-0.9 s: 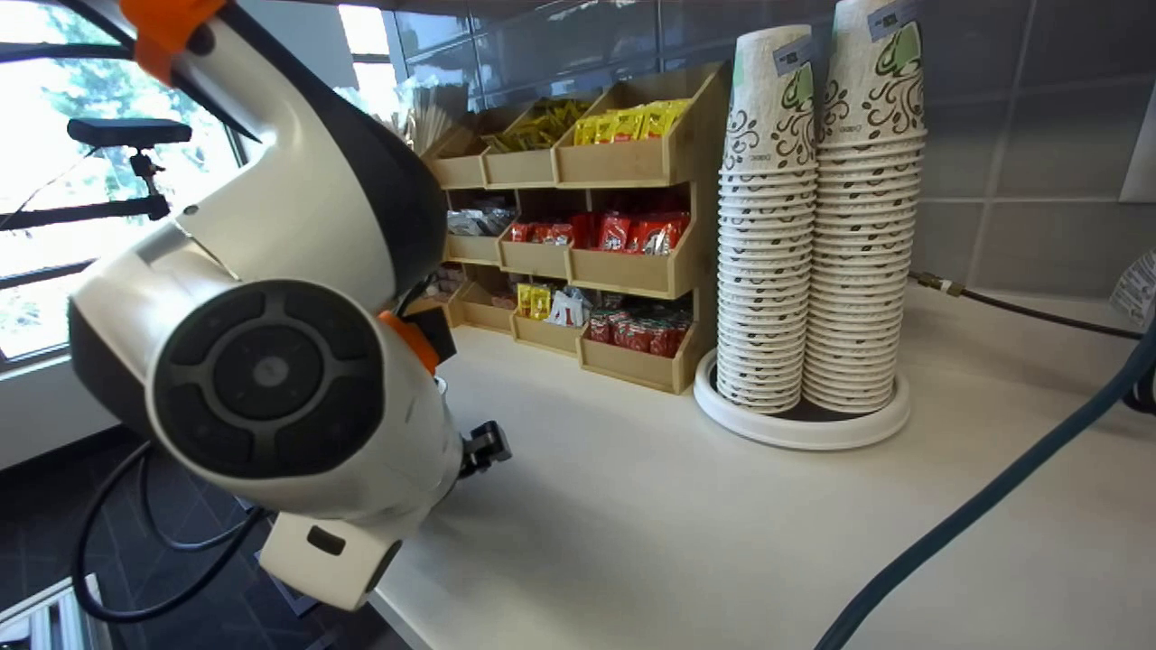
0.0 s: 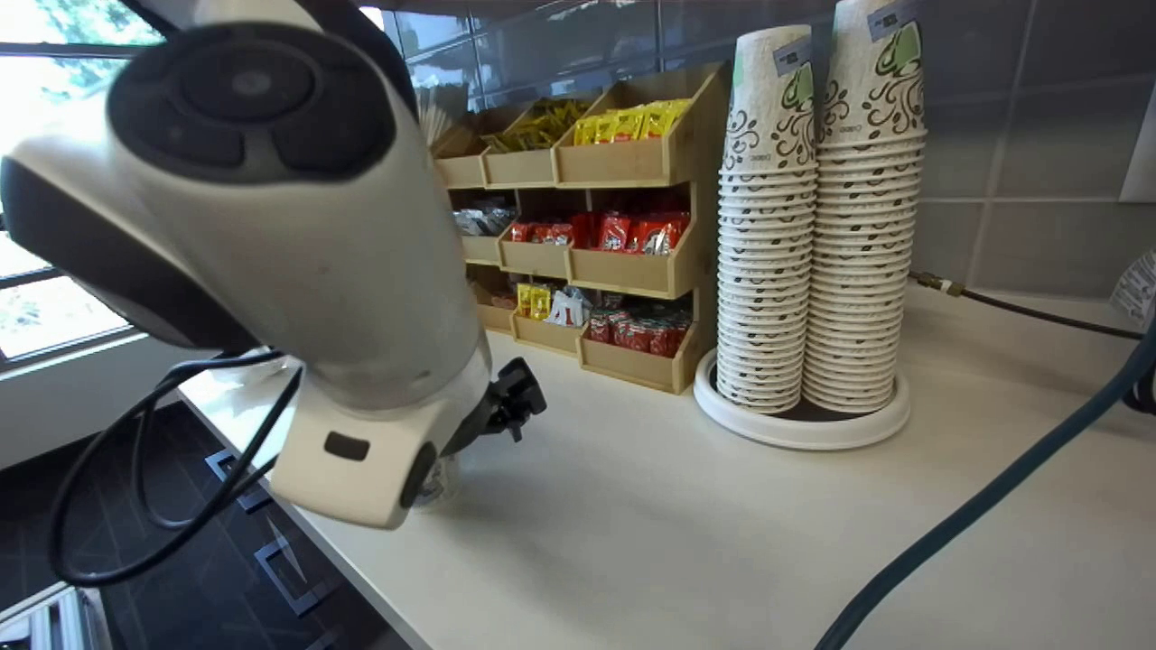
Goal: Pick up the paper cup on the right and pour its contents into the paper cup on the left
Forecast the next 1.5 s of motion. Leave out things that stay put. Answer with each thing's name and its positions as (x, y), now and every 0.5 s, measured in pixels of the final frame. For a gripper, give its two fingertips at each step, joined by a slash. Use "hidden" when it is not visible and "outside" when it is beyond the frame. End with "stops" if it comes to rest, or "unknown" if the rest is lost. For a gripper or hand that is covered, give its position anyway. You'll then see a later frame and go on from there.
gripper: (418, 489)/(508, 442) (419, 405)/(505, 340) (368, 299)/(441, 226) (310, 272)/(382, 202)

